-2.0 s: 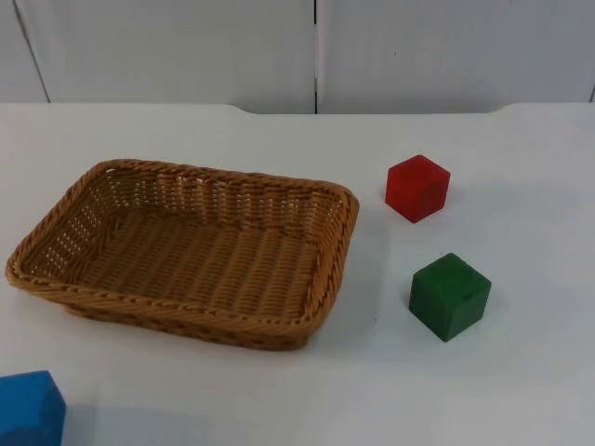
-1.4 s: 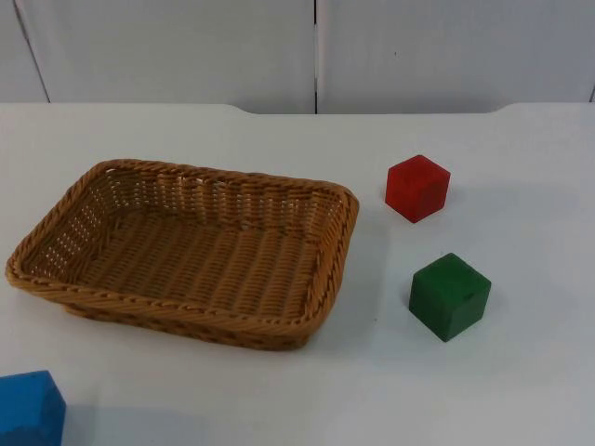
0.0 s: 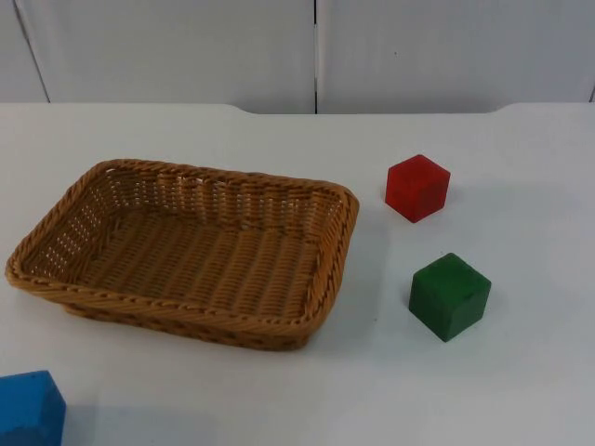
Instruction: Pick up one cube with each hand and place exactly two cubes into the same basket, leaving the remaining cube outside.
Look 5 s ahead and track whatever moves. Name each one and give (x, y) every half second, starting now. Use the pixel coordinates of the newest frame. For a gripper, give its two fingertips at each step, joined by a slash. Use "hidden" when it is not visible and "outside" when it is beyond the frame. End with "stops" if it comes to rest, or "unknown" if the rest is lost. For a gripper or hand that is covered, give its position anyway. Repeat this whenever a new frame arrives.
robot's left gripper: outside outside outside outside outside outside outside (254, 64)/(352, 87) (372, 144)/(468, 197) (413, 219)/(499, 286) (441, 239)/(518, 304)
robot's right gripper: outside outside outside outside outside outside outside outside (487, 56)/(557, 39) (432, 112)/(492, 89) (417, 122)/(475, 98)

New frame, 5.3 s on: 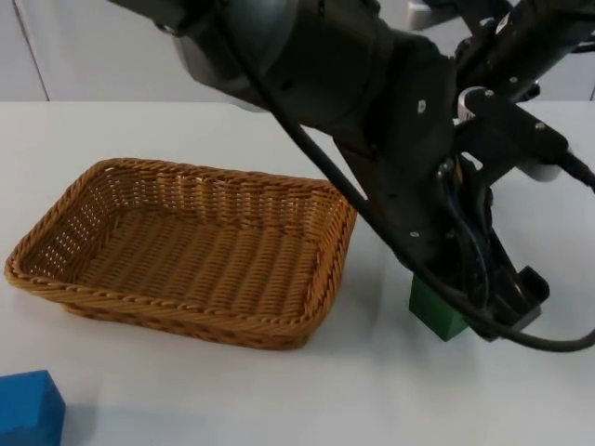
green cube: (450, 295) (450, 295) (450, 295) (450, 295) (450, 295) (452, 297) (448, 281) (451, 234) (450, 207) (408, 202) (342, 197)
robot's left gripper: (437, 258)/(507, 324) (427, 277)/(493, 340) (423, 278)/(489, 337) (423, 288)/(487, 347) (425, 286)/(488, 344) (436, 300)/(471, 332) (436, 285)/(472, 317) (438, 227)/(480, 259) (439, 194)/(484, 225) (416, 208)/(459, 241) (335, 227)/(374, 265)
robot's right gripper: (410, 144)/(466, 121) (391, 163)/(445, 137) (388, 154)/(443, 129) (389, 199)/(441, 174) (389, 199)/(441, 174) (402, 197)/(430, 184) (406, 153)/(435, 139) (429, 49)/(461, 33) outside outside (456, 6)/outside

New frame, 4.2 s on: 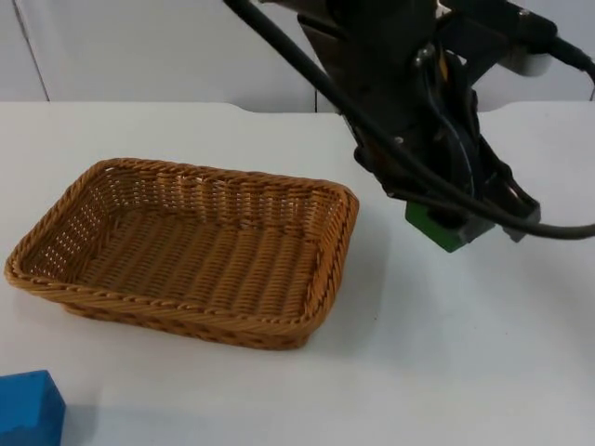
green cube: (447, 205) (381, 200) (316, 195) (227, 186) (105, 165) (97, 163) (116, 185) (122, 213) (125, 251) stops
red cube: hidden hidden hidden (408, 25) (330, 91) (265, 139) (260, 174) (263, 222) (266, 254) stops
robot's left gripper: (434, 199)/(479, 231) (379, 217)/(421, 253) (325, 220)/(364, 258) (205, 174)/(247, 202) (59, 160)/(107, 175) (76, 151)/(122, 160) (95, 190)/(137, 199) (100, 216)/(141, 225) (104, 256)/(143, 265) (104, 257)/(143, 267) (89, 244)/(158, 261)
robot's right gripper: outside outside (442, 10)/outside (389, 25)/(423, 11) (294, 107)/(326, 87) (239, 152)/(271, 130) (237, 187)/(268, 165) (241, 246)/(271, 225) (245, 268)/(274, 246) (244, 268)/(273, 247) (239, 257)/(273, 232)

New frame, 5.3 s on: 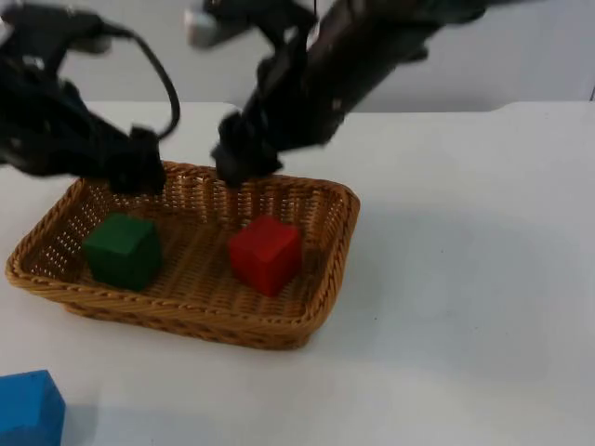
robot's left gripper: (77, 171)/(152, 188) outside outside outside outside outside outside outside outside outside outside
robot's right gripper: (228, 177)/(266, 153) (226, 12)/outside (234, 27)/(279, 5) (239, 42)/(285, 22) (254, 12)/outside (362, 60)/(411, 36) (458, 74)/(508, 48) outside outside outside outside

